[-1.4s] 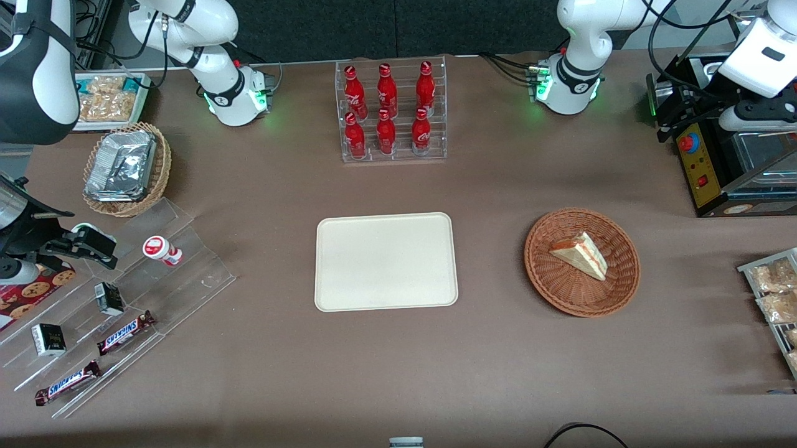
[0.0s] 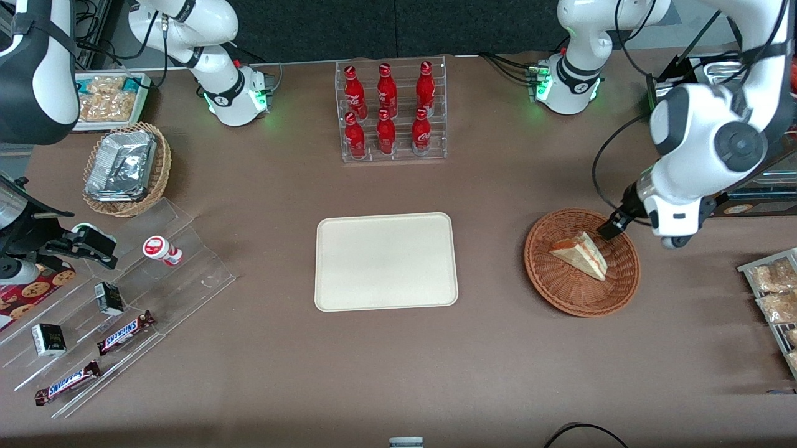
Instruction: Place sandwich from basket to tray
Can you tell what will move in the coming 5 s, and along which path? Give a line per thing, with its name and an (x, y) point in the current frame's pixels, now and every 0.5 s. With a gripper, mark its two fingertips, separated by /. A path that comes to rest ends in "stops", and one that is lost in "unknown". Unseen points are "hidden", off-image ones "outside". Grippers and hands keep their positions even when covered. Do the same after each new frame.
wrapped triangular sandwich: (580, 255) (580, 257) (580, 259) (581, 261) (550, 250) (509, 242) (459, 251) (409, 260) (391, 262) stops
gripper: (602, 231)/(624, 204) (585, 252)/(600, 224) (575, 260)/(588, 233) (568, 260)/(575, 246) (566, 247)/(571, 243) (489, 220)/(496, 218) (408, 220)/(415, 219) (391, 239)/(397, 239) (388, 248)/(395, 248) (378, 259)/(406, 256) (446, 261)/(485, 256)

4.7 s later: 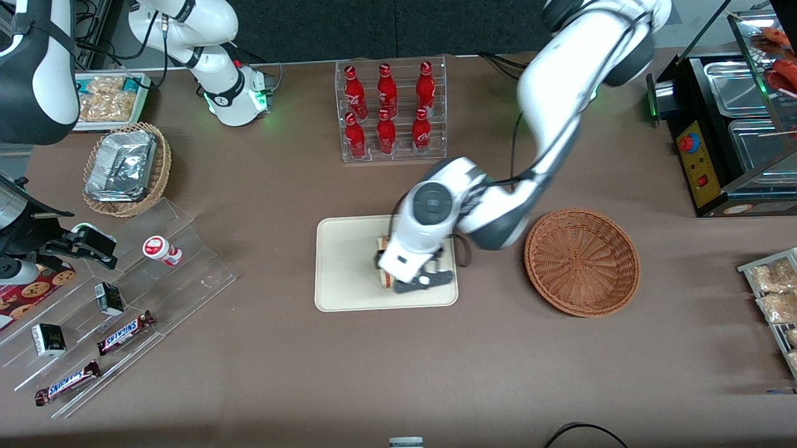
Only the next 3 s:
gripper: (387, 267)/(422, 260) (487, 257)/(527, 252) (577, 220)/(617, 217) (624, 176)/(670, 172) (639, 166)/(689, 163) (634, 172)/(686, 169) (640, 176)/(692, 173)

